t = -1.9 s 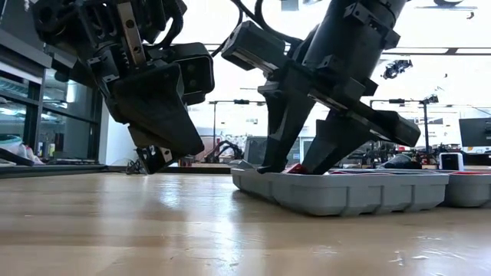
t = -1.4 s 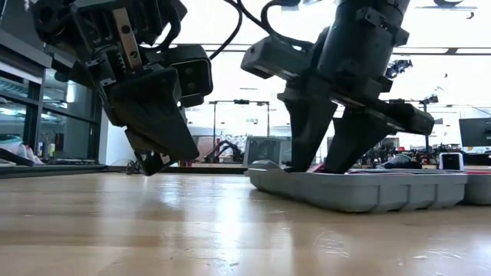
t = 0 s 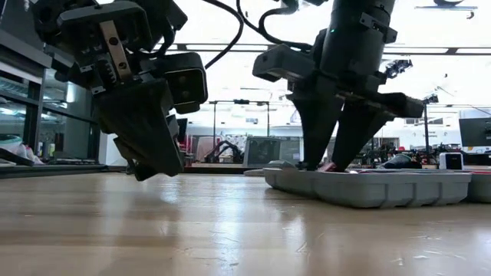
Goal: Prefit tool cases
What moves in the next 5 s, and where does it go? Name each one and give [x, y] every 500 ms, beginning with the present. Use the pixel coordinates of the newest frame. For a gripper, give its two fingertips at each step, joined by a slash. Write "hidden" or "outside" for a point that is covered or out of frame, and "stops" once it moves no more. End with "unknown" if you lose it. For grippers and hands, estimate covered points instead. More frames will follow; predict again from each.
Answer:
grey plastic tool case: [385, 188] [385, 188] [385, 188] [385, 188] [386, 188] [387, 189] [388, 189] [392, 191] stops
robot's left gripper: [177, 170]/[177, 170] [173, 173]/[173, 173] [161, 176]/[161, 176] [153, 182]/[153, 182] [149, 185]/[149, 185] [147, 187]/[147, 187] [145, 188]/[145, 188] [141, 192]/[141, 192] [140, 193]/[140, 193] stops
robot's right gripper: [315, 170]/[335, 174] [320, 165]/[340, 167] [325, 161]/[325, 161] [318, 165]/[318, 165] [302, 165]/[302, 165] [305, 167]/[305, 167] [306, 167]/[306, 167] [316, 167]/[316, 167] [336, 161]/[336, 161] [377, 169]/[377, 169] [368, 185]/[368, 185]

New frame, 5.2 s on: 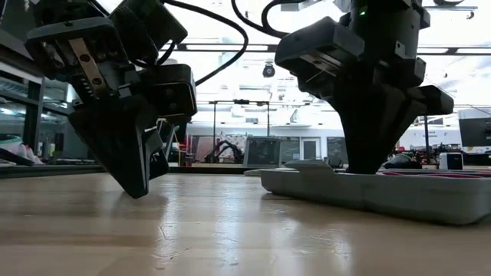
grey plastic tool case: [393, 194] [387, 195] [382, 195] [382, 195] [382, 195] [381, 195] [379, 195] [378, 195] stops
robot's left gripper: [139, 195]/[139, 195] [141, 195]/[141, 195] [140, 193]/[140, 193] [145, 47]/[145, 47] [132, 61]/[132, 61] [131, 67]/[131, 67] [134, 68]/[134, 68] [141, 77]/[141, 77] [141, 78]/[141, 78] [152, 86]/[152, 86] [205, 144]/[205, 144]
robot's right gripper: [371, 192]/[371, 192] [375, 224]/[375, 224] [329, 176]/[329, 176] [219, 102]/[219, 102] [195, 72]/[196, 72] [184, 91]/[184, 91] [205, 85]/[205, 85] [194, 113]/[194, 113] [194, 118]/[194, 118] [228, 61]/[228, 61] [432, 95]/[432, 95]

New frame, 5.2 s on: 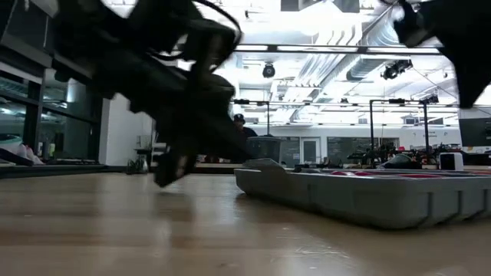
grey plastic tool case: [375, 195] [365, 195] [341, 188] [339, 187] [333, 187] [312, 188] [332, 190] stops
robot's left gripper: [255, 158]/[255, 158] [261, 188]/[261, 188] [272, 149]/[272, 149] [279, 76]/[279, 76] [224, 177]/[224, 177] [199, 172]/[199, 172] [211, 146]/[211, 146] [239, 131]/[242, 125] [262, 160]/[266, 145] [276, 177]/[279, 164] [278, 164]/[279, 160]
robot's right gripper: [468, 111]/[468, 111] outside [369, 104]/[369, 104] [347, 121]/[347, 121] [357, 153]/[357, 153] [384, 175]/[384, 175] [391, 156]/[391, 156] [386, 151]/[386, 151] [367, 148]/[367, 148] stops

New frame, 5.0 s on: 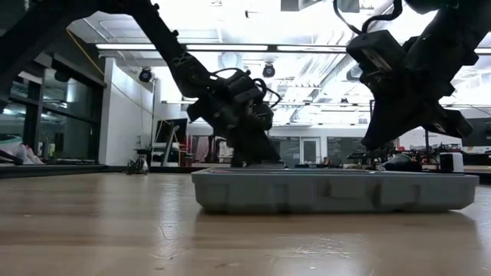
grey plastic tool case: [334, 190] [335, 188] [327, 179] [303, 181] [278, 185] [261, 186] stops
robot's left gripper: [279, 164]/[280, 159] [274, 168]/[275, 164] [275, 134]/[276, 133] [281, 96]/[281, 96] [257, 142]/[257, 142] [247, 169]/[248, 167] [249, 144]/[255, 128] [255, 101]/[254, 72] [258, 93]/[255, 60] stops
robot's right gripper: [368, 148]/[368, 148] [373, 152]/[373, 152] [373, 154]/[373, 154] [364, 153]/[365, 153] [366, 136]/[366, 136] [373, 141]/[374, 142] [359, 137]/[373, 142] [367, 145]/[379, 147] [384, 152]/[389, 151] [364, 146]/[374, 144] [354, 141]/[366, 142]

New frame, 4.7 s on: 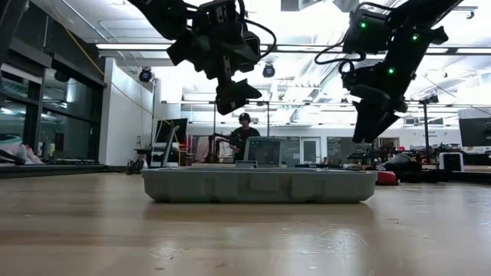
hex key set in red holder: [381, 178] [381, 178] [381, 178] [381, 178] [381, 178] [381, 178] [381, 178] [381, 178] [381, 178] [374, 167] [353, 142]
robot's left gripper: [259, 94]/[257, 62] [260, 96]/[257, 64] [261, 105]/[261, 77] [263, 114]/[264, 94] [263, 118]/[268, 103] [262, 120]/[270, 105] [261, 121]/[269, 106] [260, 122]/[268, 106] [257, 125]/[264, 110] [206, 146]/[209, 131] [176, 137]/[177, 124]
robot's right gripper: [356, 143]/[367, 142] [355, 142]/[366, 144] [347, 138]/[364, 143] [349, 139]/[365, 144] [352, 141]/[368, 145] [353, 141]/[371, 146] [377, 160]/[385, 159] [378, 170]/[378, 166] [374, 190]/[378, 187] [373, 183]/[385, 183] [340, 136]/[358, 149]

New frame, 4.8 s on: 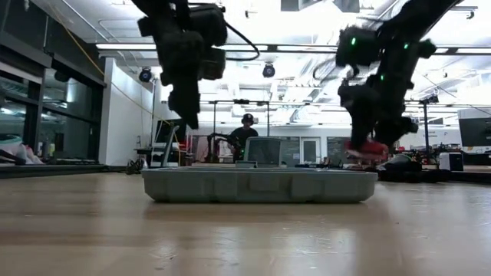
grey plastic tool case: [259, 186] [259, 186] [356, 188] [365, 188] [365, 188] [395, 188] [419, 188] [427, 187] [430, 187] stops
hex key set in red holder: [366, 150] [333, 132] [318, 136] [339, 146] [357, 155] [366, 158] [392, 163] [405, 166] stops
robot's left gripper: [196, 129]/[197, 114] [145, 176]/[143, 162] [236, 177]/[247, 150] [242, 169]/[250, 139] [244, 188]/[252, 164] [278, 177]/[289, 148] [299, 152]/[309, 121] [314, 130]/[319, 105] [298, 145]/[306, 125] [295, 149]/[302, 130] [295, 149]/[301, 130]
robot's right gripper: [356, 153]/[372, 161] [319, 130]/[339, 146] [305, 134]/[327, 151] [325, 147]/[350, 161] [343, 155]/[371, 167] [351, 160]/[380, 170] [378, 170]/[409, 175] [391, 177]/[422, 179] [386, 175]/[436, 177] [378, 149]/[425, 155] [385, 141]/[399, 144]

